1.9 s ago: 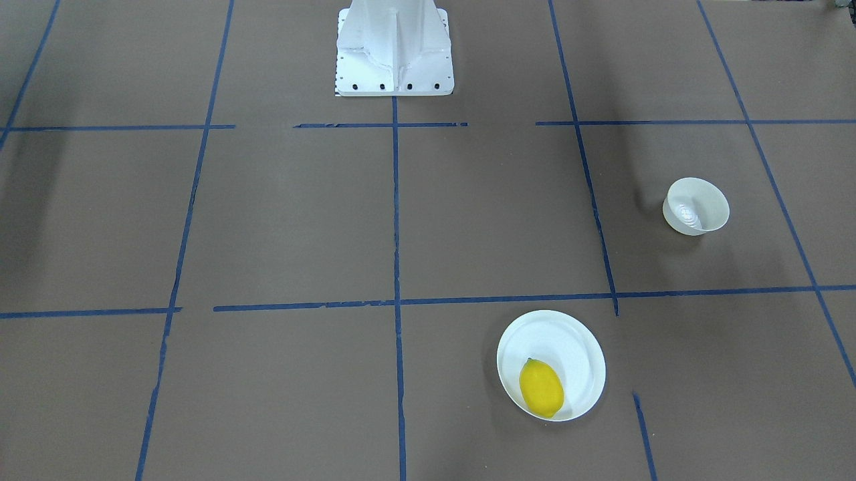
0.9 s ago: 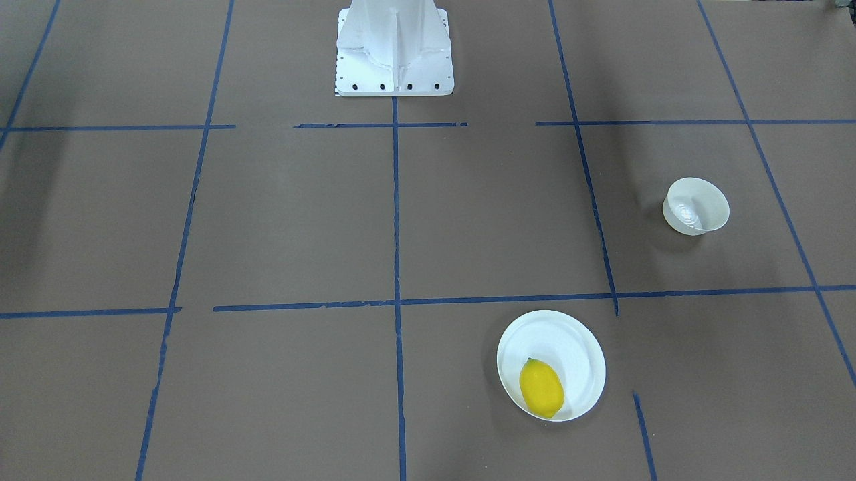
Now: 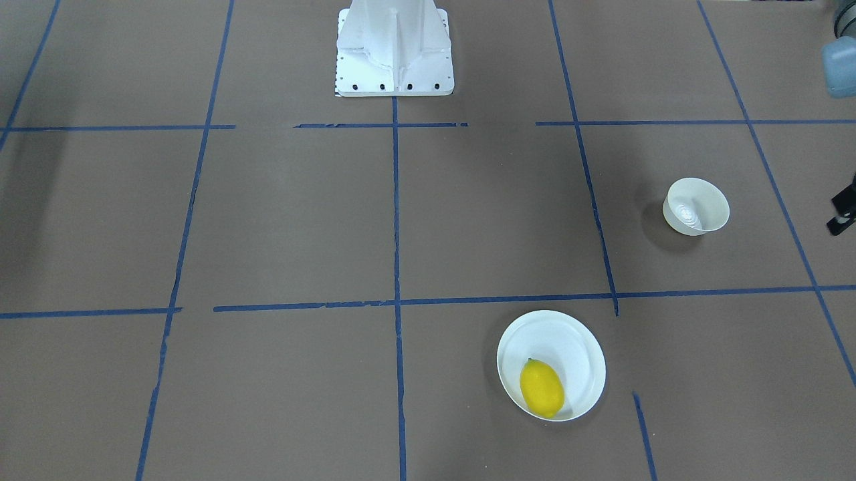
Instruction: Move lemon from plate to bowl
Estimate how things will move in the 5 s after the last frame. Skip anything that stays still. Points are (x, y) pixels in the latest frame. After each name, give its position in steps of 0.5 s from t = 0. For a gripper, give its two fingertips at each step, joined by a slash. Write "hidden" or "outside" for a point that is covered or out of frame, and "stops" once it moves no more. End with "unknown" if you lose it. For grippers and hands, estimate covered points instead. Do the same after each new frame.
yellow lemon: (542, 387) (542, 387) (542, 387) (542, 387) (542, 387) (551, 392) (560, 396) (614, 364) (679, 306) (709, 257) (738, 207)
black robot gripper: (833, 232)/(855, 235) (622, 342)/(695, 350) (577, 362)/(648, 370) (546, 374)/(611, 382) (515, 387)/(574, 394) (524, 391)/(579, 398) (534, 394)/(586, 402) (589, 360)/(640, 368) (655, 301)/(704, 308) (685, 253)/(732, 257) (715, 204)/(761, 206)

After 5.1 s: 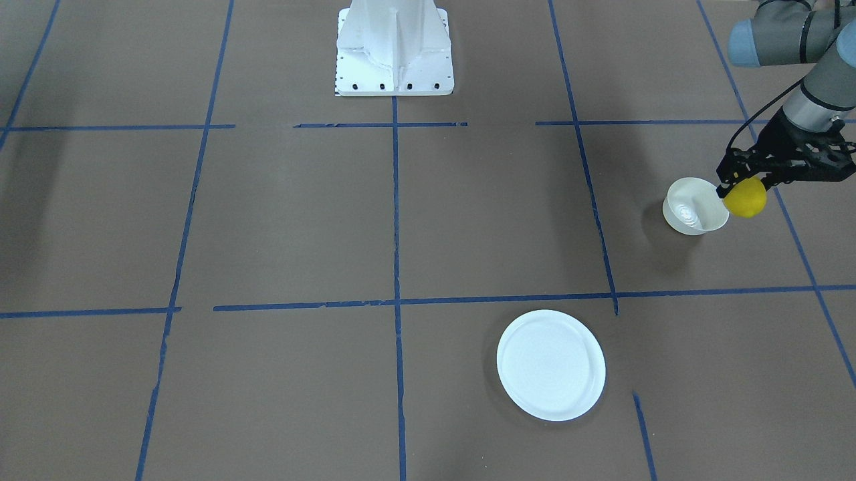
yellow lemon: (745, 195) (728, 202) (711, 208) (701, 211) (697, 210) stops
black robot gripper: (722, 192)/(768, 194) (706, 198)/(751, 200) (689, 203)/(734, 207) (700, 204)/(747, 208) (730, 202)/(784, 206) (761, 200)/(820, 204) outside outside outside outside outside

